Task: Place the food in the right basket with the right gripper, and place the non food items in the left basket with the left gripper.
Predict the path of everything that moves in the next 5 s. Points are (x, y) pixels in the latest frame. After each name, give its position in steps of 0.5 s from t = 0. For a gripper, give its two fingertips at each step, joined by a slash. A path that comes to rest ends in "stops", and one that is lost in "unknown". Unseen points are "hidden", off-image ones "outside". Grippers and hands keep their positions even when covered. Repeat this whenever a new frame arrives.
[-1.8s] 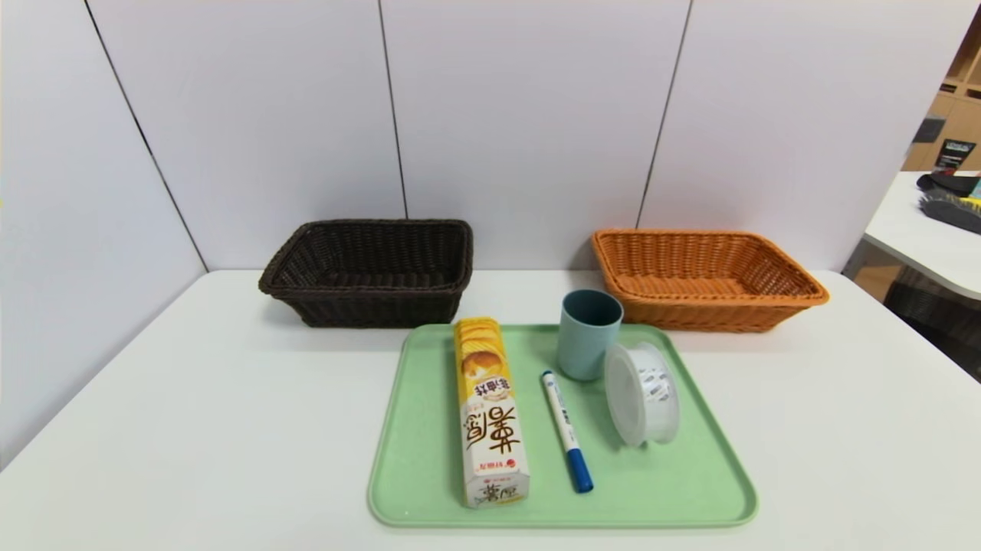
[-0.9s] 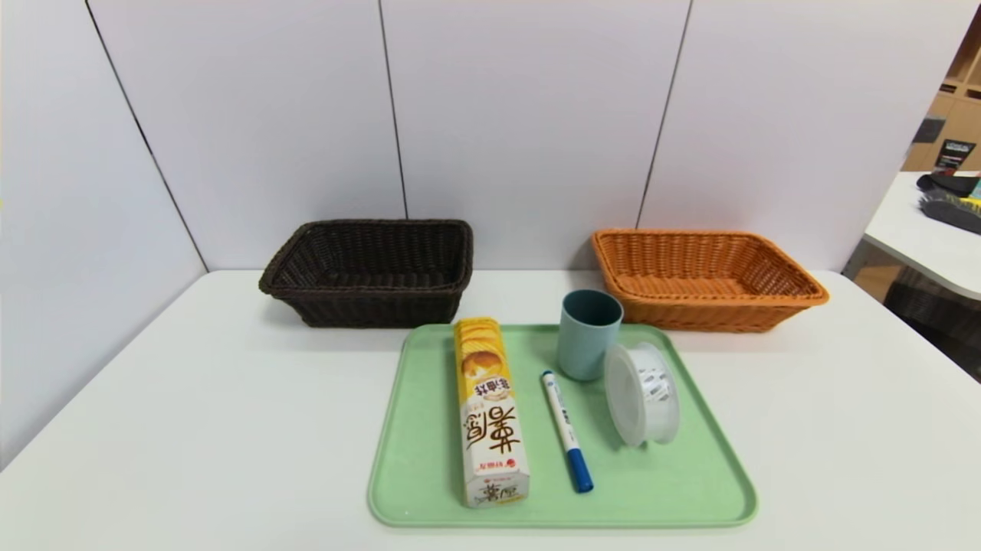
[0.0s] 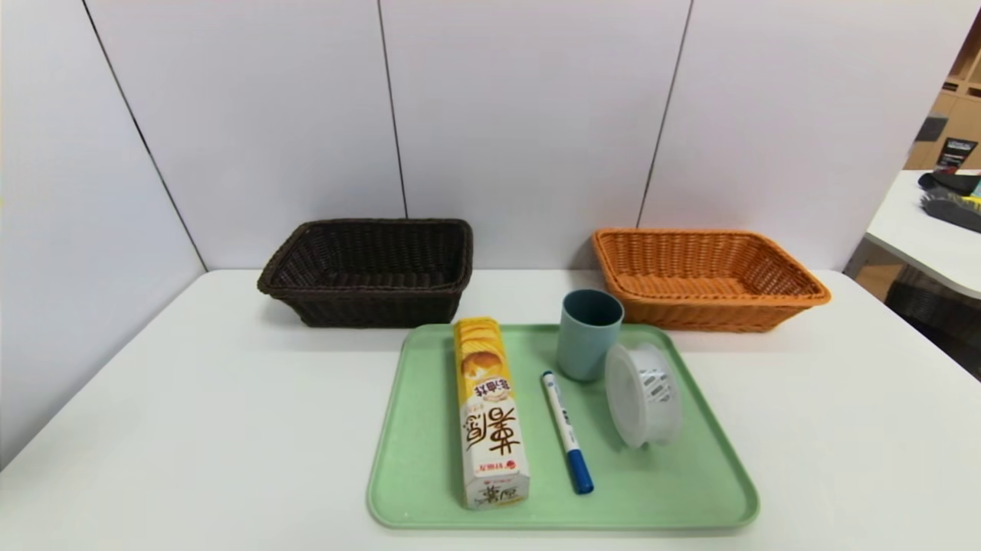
translucent white spool: (642, 395) (642, 395) (642, 395) (642, 395) (642, 395) (643, 396) (644, 397) (645, 399) (638, 350) (623, 256) (609, 163)
robot's left gripper: outside (102, 264)/(202, 274) (210, 308)/(307, 311) (256, 313)/(346, 319) (266, 313)/(354, 318) (267, 308)/(355, 312) (268, 309)/(356, 313) (266, 307)/(355, 311) (264, 307)/(353, 310) (260, 310)/(349, 313) (250, 307)/(341, 310)
robot's right gripper: (974, 50)/outside (750, 256)/(854, 238) (660, 319)/(762, 307) (610, 360)/(704, 354) (604, 383)/(695, 377) (605, 392)/(693, 387) (619, 395)/(670, 393) (624, 394)/(652, 394) (659, 388)/(689, 387) (736, 305)/(771, 305) (630, 148)/(659, 155)

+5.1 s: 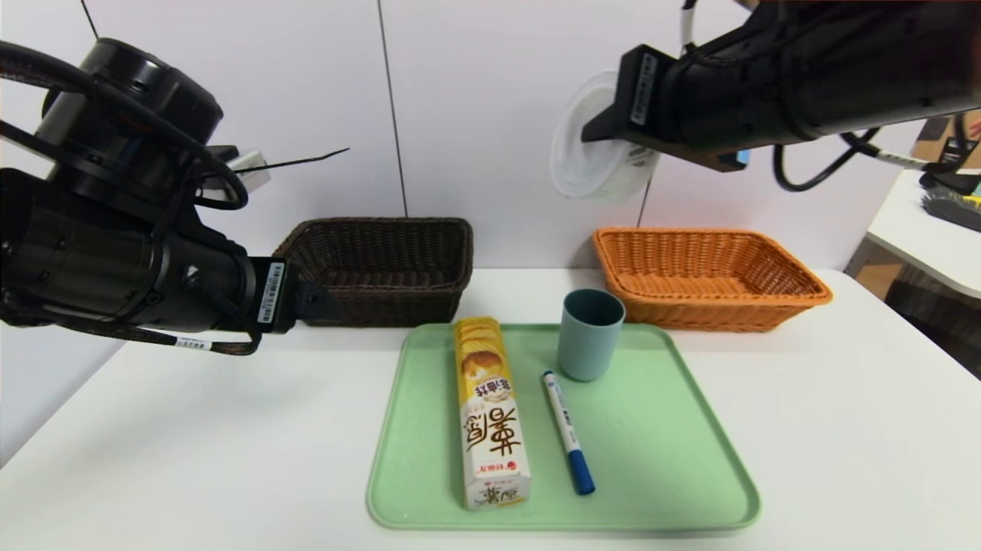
translucent white spool: (605, 138) (484, 132) (440, 183) (434, 224) (394, 252) (354, 280) (351, 282) (351, 282) hidden (351, 282) (351, 282)
robot's left gripper: (245, 309)/(337, 313) (222, 328)/(318, 333) (219, 330)/(315, 336) (219, 330)/(315, 337) (218, 336)/(314, 342) (218, 331)/(314, 338) (224, 329)/(321, 340) (325, 292)/(422, 311) (475, 302)/(560, 332) (532, 319)/(613, 355) (545, 333)/(620, 369)
robot's right gripper: (587, 136)/(615, 144) (473, 127)/(496, 137) (427, 182)/(447, 188) (431, 219)/(449, 223) (418, 218)/(458, 228) (439, 188)/(495, 191) (482, 108)/(559, 112) (656, 50)/(752, 63) outside/(967, 18) outside outside

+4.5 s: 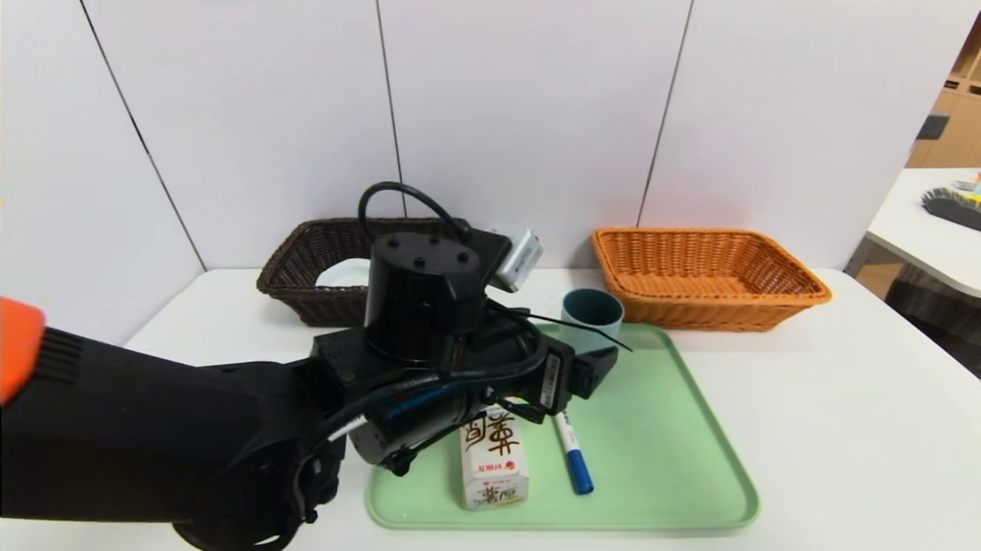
teal plastic cup: (589, 334) (589, 334) (589, 334) (589, 334) (589, 334) (589, 334) (588, 331) (588, 318) (565, 285) (501, 241) (438, 197)
robot's left gripper: (530, 317)/(612, 352) (544, 332)/(619, 369) (560, 328)/(633, 361) (556, 312)/(624, 338) (563, 310)/(629, 334) (566, 316)/(631, 341) (579, 312)/(627, 330) (582, 309)/(626, 324) (575, 272)/(625, 287) (527, 183)/(584, 193) (415, 159)/(461, 166)
robot's right gripper: outside outside outside outside outside outside outside (963, 23)/outside (908, 218)/outside (867, 300)/(976, 296) (843, 322)/(949, 317)

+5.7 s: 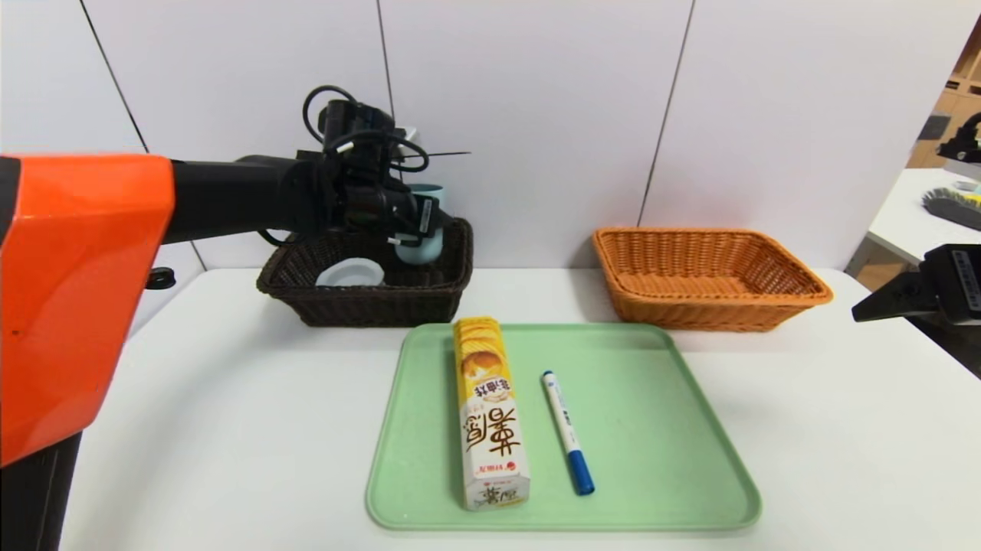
teal plastic cup: (418, 223) (420, 249) (418, 257) stops
robot's left gripper: (412, 214)/(449, 220) (413, 241)/(448, 246) (408, 241)/(452, 247) (377, 182)/(434, 191) (323, 167)/(395, 176) (256, 234)/(338, 237) (188, 320)/(278, 328) (178, 343)/(267, 353) stops
robot's right gripper: (860, 318)/(969, 317) (863, 315)/(973, 315) (864, 315)/(974, 316) (878, 301)/outside (859, 277)/(968, 276) (662, 243)/(764, 254) (497, 367)/(600, 357) (446, 402)/(542, 397) (440, 398)/(527, 392) (439, 394)/(521, 390) (447, 394)/(527, 390)

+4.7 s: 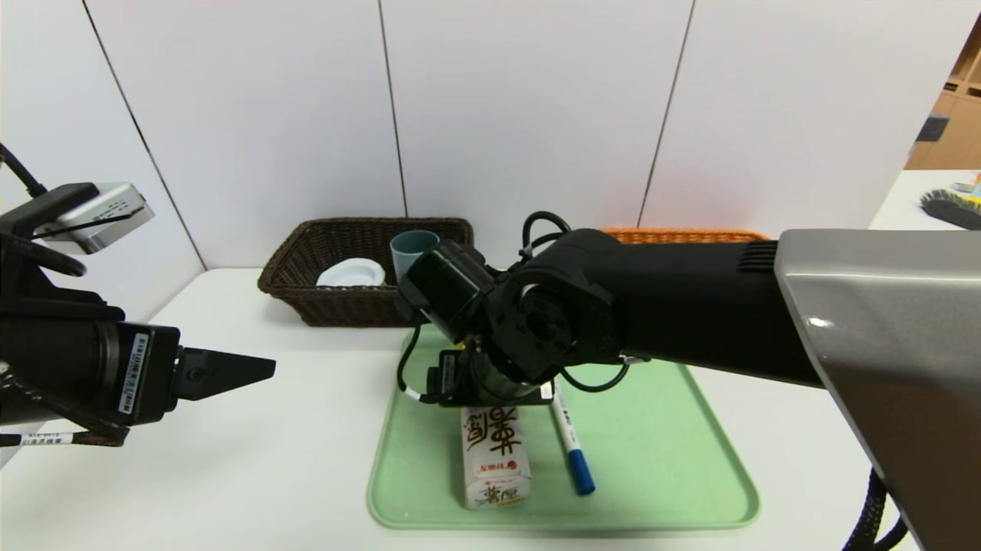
yellow and white chip box: (490, 412) (490, 412) (490, 412) (492, 412) (501, 404) (523, 347) (544, 291) (619, 234) (696, 201) (729, 207) (728, 220)
robot's left gripper: (180, 352)/(269, 364) (184, 336)/(272, 346) (187, 329)/(275, 339) (185, 329)/(273, 338) (184, 326)/(272, 334) (184, 325)/(272, 334) (187, 330)/(275, 340) (195, 339)/(284, 352) (201, 342)/(291, 359) (204, 339)/(294, 361) (206, 341)/(297, 365)
robot's right gripper: (445, 393)/(525, 389) (448, 395)/(528, 392) (449, 399)/(528, 395) (469, 399)/(507, 396) (477, 396)/(514, 393) (487, 383)/(525, 380) (511, 292)/(549, 297) (599, 207)/(634, 220) (684, 183)/(715, 202) (724, 191)/(751, 214) (722, 204)/(747, 225)

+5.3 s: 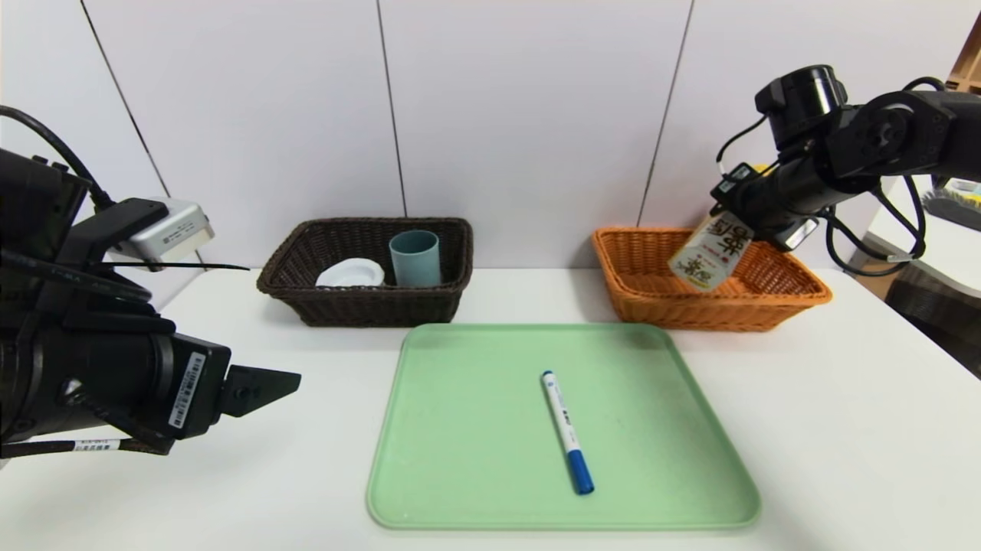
yellow and white chip box: (727, 230) (706, 254) (697, 273) stops
robot's left gripper: (202, 350)/(293, 376) (198, 362)/(289, 389) (200, 364)/(291, 392) (198, 333)/(291, 357) (243, 302)/(336, 329) (376, 313)/(479, 330) (448, 325)/(553, 352) (449, 370)/(551, 407) (493, 361)/(595, 391) (495, 392)/(586, 406) (504, 405)/(592, 416)
robot's right gripper: (718, 214)/(743, 235) (713, 211)/(744, 238) (711, 206)/(754, 244) (697, 190)/(758, 222) (669, 199)/(759, 216) (835, 312)/(965, 305) outside (973, 418)/outside (910, 363)/outside (930, 351)/outside (955, 366)/outside

